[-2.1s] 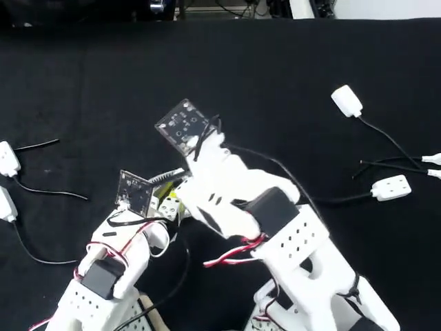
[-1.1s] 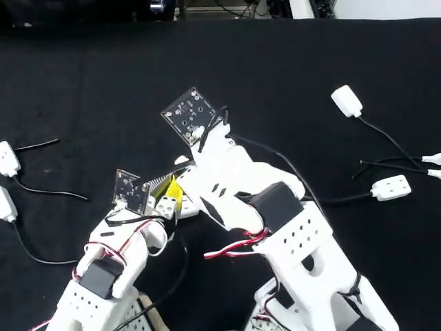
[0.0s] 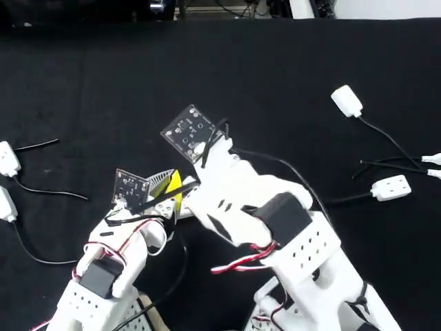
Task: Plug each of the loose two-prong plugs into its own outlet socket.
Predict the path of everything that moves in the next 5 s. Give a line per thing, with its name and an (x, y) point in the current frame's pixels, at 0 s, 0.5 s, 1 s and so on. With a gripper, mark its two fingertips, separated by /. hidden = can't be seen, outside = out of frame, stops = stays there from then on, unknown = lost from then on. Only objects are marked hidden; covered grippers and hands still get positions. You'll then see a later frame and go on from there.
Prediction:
white plug with black cord: (207, 182) (206, 166) (187, 191) (185, 195) (185, 193) (190, 189) (187, 190) (184, 190) (187, 188) (186, 188) (189, 191)
left gripper: (173, 170)/(178, 170) (107, 160)/(113, 159) (82, 181)/(88, 180) (77, 185)/(83, 184) stops
right gripper: (205, 190)/(210, 175) (203, 173)/(211, 160) (182, 198)/(192, 186) (180, 202)/(191, 190) (180, 199)/(192, 188) (185, 195)/(197, 184) (181, 196)/(193, 185) (178, 197)/(190, 185) (182, 194)/(194, 183) (181, 194)/(192, 183) (183, 197)/(195, 186)

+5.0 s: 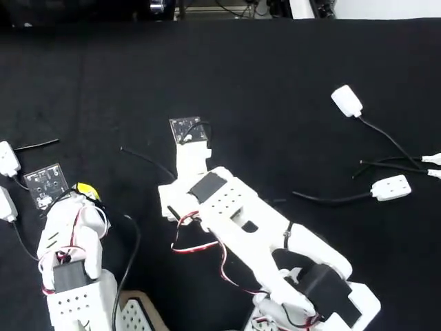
white plug with black cord: (189, 191) (192, 190) (222, 173) (230, 173) (227, 174) (221, 176) (215, 176) (212, 172) (207, 176) (205, 176) (203, 172)
white socket with black cord: (183, 208) (185, 207) (209, 198) (221, 198) (224, 200) (224, 202) (222, 203) (217, 203) (215, 200) (218, 195) (219, 188)
left gripper: (77, 185)/(83, 184) (77, 185)/(83, 184) (77, 185)/(83, 184) (77, 185)/(83, 184) (81, 185)/(86, 184) (90, 184)/(96, 184) stops
right gripper: (183, 197)/(195, 186) (186, 196)/(198, 185) (216, 179)/(229, 170) (224, 178)/(237, 169) (221, 180)/(234, 171) (215, 183)/(227, 172) (209, 184)/(221, 173) (208, 180)/(219, 168) (204, 185)/(214, 172) (203, 185)/(212, 172) (201, 181)/(210, 167)

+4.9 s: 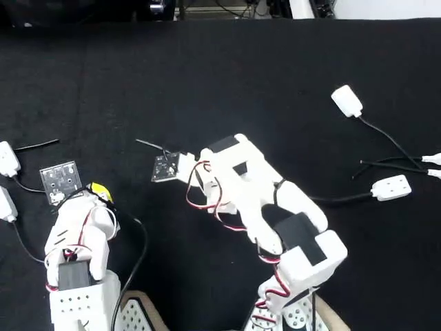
white plug with black cord: (204, 176) (198, 158) (189, 135) (170, 96) (165, 88) stops
white socket with black cord: (220, 192) (214, 174) (205, 152) (187, 114) hidden (179, 78) stops
right gripper: (203, 185)/(211, 171) (197, 167)/(205, 153) (188, 144)/(196, 130) (169, 105)/(177, 91) (165, 96)/(171, 81) (168, 95)/(176, 75) (191, 86)/(206, 54) (284, 53)/(305, 32) (397, 77)/(419, 69) (405, 124)/(424, 131) (410, 163)/(426, 182)

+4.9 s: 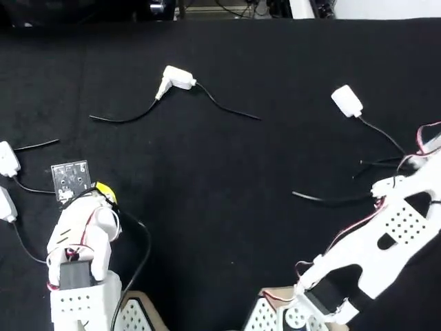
white socket with black cord: (391, 188) (388, 188) (386, 188) (383, 187) (379, 183) (368, 173) (304, 165) (224, 182) (191, 198) (185, 201) (183, 203)
left gripper: (94, 183)/(99, 183) (94, 183)/(99, 183) (94, 183)/(99, 183) (94, 183)/(99, 183) (94, 183)/(99, 183) (94, 183)/(99, 183) (76, 193)/(81, 192) (49, 218)/(54, 217) (39, 232)/(44, 230) stops
right gripper: (412, 162)/(429, 181) (400, 168)/(415, 187) (389, 174)/(402, 193) (379, 177)/(390, 197) (374, 174)/(386, 192) (362, 165)/(376, 181) (295, 159)/(313, 170) (216, 175)/(233, 189) (184, 190)/(198, 206) (178, 193)/(192, 209) (176, 195)/(190, 211)

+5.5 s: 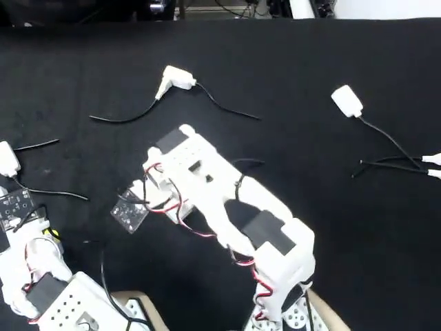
white socket with black cord: (181, 205) (177, 195) stops
left gripper: (43, 232)/(48, 230) (43, 232)/(48, 230) (49, 233)/(54, 231) (56, 235)/(62, 233) (63, 236)/(69, 234) (34, 226)/(41, 225) (6, 215)/(11, 214) outside outside outside outside
right gripper: (174, 197)/(187, 213) (170, 186)/(184, 204) (184, 178)/(200, 195) (203, 170)/(220, 185) (222, 162)/(240, 176) (220, 173)/(238, 187) (219, 181)/(236, 195) stops

